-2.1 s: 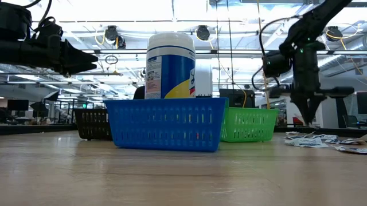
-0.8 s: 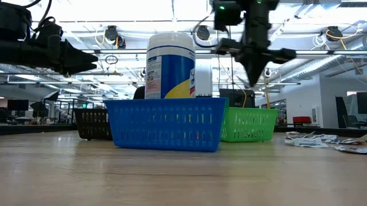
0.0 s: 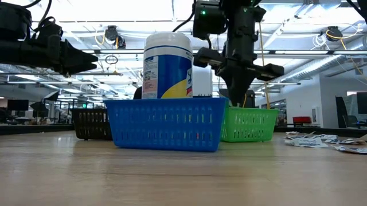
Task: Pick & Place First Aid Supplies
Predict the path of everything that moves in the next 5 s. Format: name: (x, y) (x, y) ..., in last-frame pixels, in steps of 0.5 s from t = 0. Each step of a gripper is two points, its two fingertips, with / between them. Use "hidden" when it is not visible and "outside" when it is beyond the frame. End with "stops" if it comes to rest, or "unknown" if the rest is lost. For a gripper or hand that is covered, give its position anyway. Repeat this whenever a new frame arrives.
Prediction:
small wrapped bandage: (293, 133) (293, 133) (293, 133) (293, 133) (293, 133) (293, 133) (291, 133) (293, 125) (291, 110) (285, 96) (256, 88)
robot's right gripper: (235, 104)/(235, 104) (237, 103)/(246, 104) (232, 86)/(244, 88) (257, 88)/(267, 89) (285, 96)/(295, 96) (286, 116)/(295, 115) (288, 127)/(297, 125) (291, 123)/(291, 123) (299, 101)/(299, 101) (287, 91)/(287, 91) (253, 85)/(253, 85)

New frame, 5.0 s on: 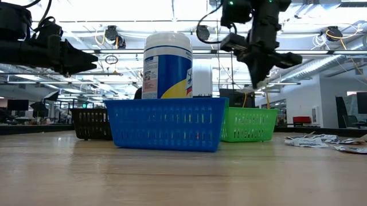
small wrapped bandage: (256, 88) (243, 106) hidden hidden hidden hidden hidden hidden hidden hidden hidden
green plastic basket: (245, 125) (245, 125) (245, 125) (245, 125) (245, 125) (240, 125) (235, 125) stops
robot's right gripper: (253, 85)/(253, 85) (241, 104)/(241, 104) (234, 102)/(244, 104) (267, 99)/(272, 102) (263, 106)/(263, 106) (260, 105)/(260, 105) (277, 89)/(277, 89) (295, 94)/(295, 94) (285, 102)/(289, 105) (287, 112)/(293, 113) (298, 129)/(300, 128)

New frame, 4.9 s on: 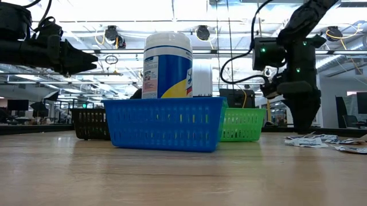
white and blue packet: (300, 137) (300, 135) (329, 118) (352, 104) (297, 84) (219, 79) (179, 84) (161, 127) (157, 137) stops
robot's right gripper: (295, 127)/(298, 126) (299, 134)/(300, 134) (303, 113)/(303, 113) outside (324, 87)/(324, 87) (221, 83)/(221, 83) (184, 92)/(185, 92) (172, 85)/(179, 89) (205, 92)/(209, 99) (256, 75)/(255, 81) (297, 91)/(296, 93)

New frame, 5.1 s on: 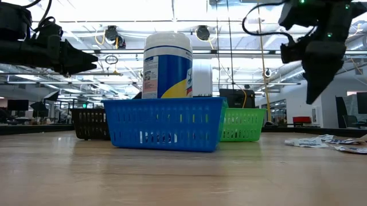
white and blue packet: (322, 138) (322, 138) (322, 137) (316, 122) (306, 97) (275, 85) (229, 81) (183, 76) (186, 121) (190, 138) (190, 138)
robot's right gripper: (302, 93)/(302, 95) (314, 120)/(319, 120) (322, 132)/(324, 132) (315, 120)/(315, 120) (310, 93)/(310, 93) (272, 70)/(272, 70) (225, 59)/(225, 59) (189, 82)/(189, 82) (186, 100)/(186, 100) (192, 83)/(196, 87) (232, 65)/(235, 69)

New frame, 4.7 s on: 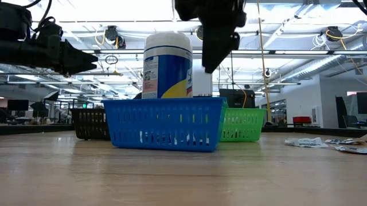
white and blue packet: (360, 139) (360, 139) (360, 139) (360, 138) (360, 136) (361, 134) (342, 109) (288, 86) (221, 76) (199, 98) (192, 137)
robot's right gripper: (204, 68)/(207, 73) (256, 69)/(260, 72) (311, 90)/(318, 91) (336, 113)/(342, 112) (351, 133)/(357, 131) (356, 131)/(356, 131) (336, 104)/(336, 104) (280, 82)/(280, 82) (215, 78)/(215, 78) (193, 101)/(194, 101) (187, 99)/(196, 102)

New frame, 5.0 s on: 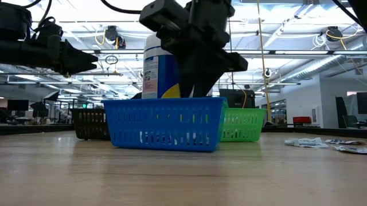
white and blue packet: hidden hidden hidden hidden hidden hidden hidden hidden (346, 74) (275, 81) (203, 89)
robot's right gripper: (187, 99)/(196, 102) (198, 93)/(211, 96) (259, 89)/(270, 90) (322, 102)/(332, 101) outside outside outside outside (340, 64)/(340, 64) (241, 63)/(241, 63) (200, 89)/(200, 89)

